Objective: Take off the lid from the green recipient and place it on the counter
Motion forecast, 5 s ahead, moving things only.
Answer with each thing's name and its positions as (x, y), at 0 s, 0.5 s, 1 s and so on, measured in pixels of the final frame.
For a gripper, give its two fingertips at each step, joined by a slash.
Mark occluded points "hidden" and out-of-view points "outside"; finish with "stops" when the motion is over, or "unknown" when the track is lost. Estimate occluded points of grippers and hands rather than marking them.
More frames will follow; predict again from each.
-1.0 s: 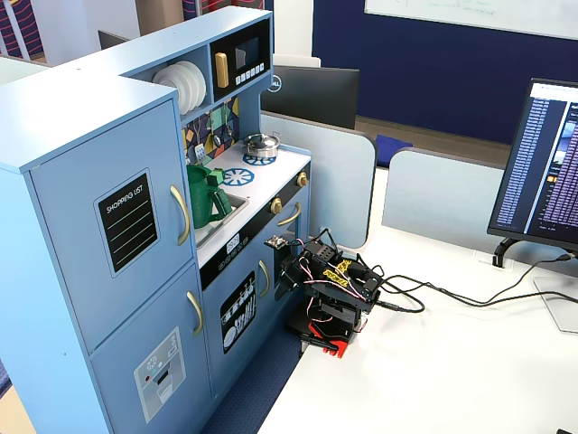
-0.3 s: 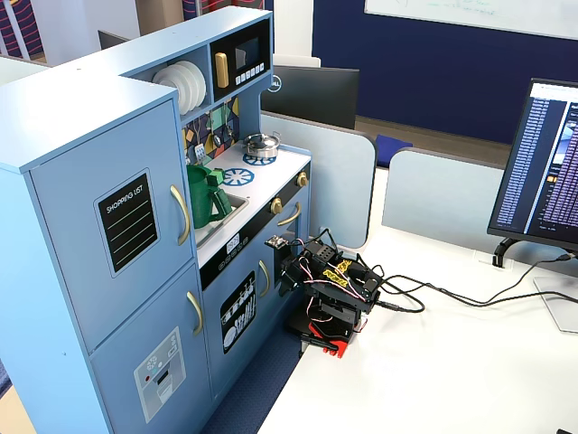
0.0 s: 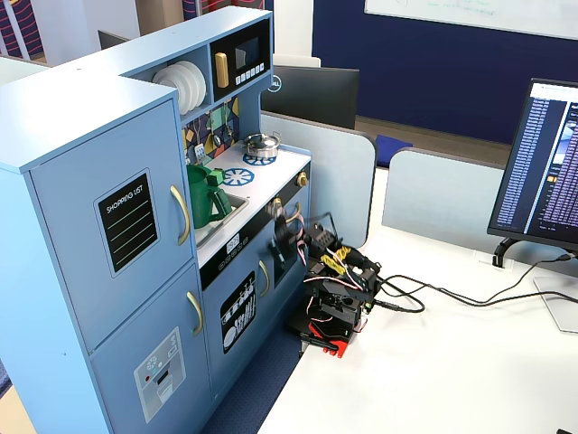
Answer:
green lid: (199, 174) (199, 174) (199, 174) (199, 173) (199, 173) (202, 172) (219, 170) (236, 167) (246, 169) (246, 177) (247, 181)
black robot gripper: (282, 270)/(284, 267) (222, 191)/(240, 177) (211, 189)/(226, 173) (209, 186)/(222, 172) (207, 183)/(218, 171) (209, 179)/(219, 170) (226, 177)/(237, 169) (244, 175)/(255, 169) (253, 176)/(266, 170) (250, 183)/(266, 176) (250, 201)/(268, 193)

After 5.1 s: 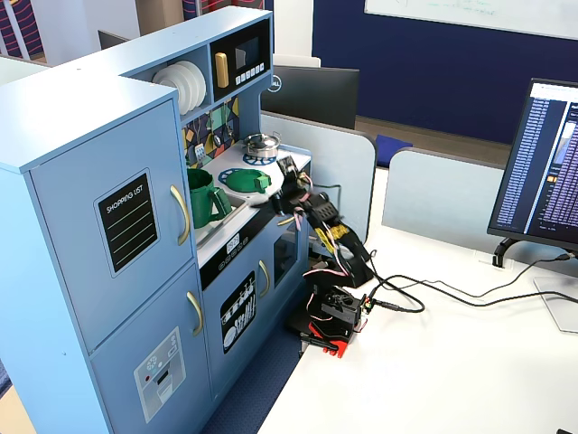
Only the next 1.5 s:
black robot gripper: (251, 206)/(269, 198) (256, 269)/(269, 259) (262, 296)/(269, 289) (275, 307)/(278, 303)

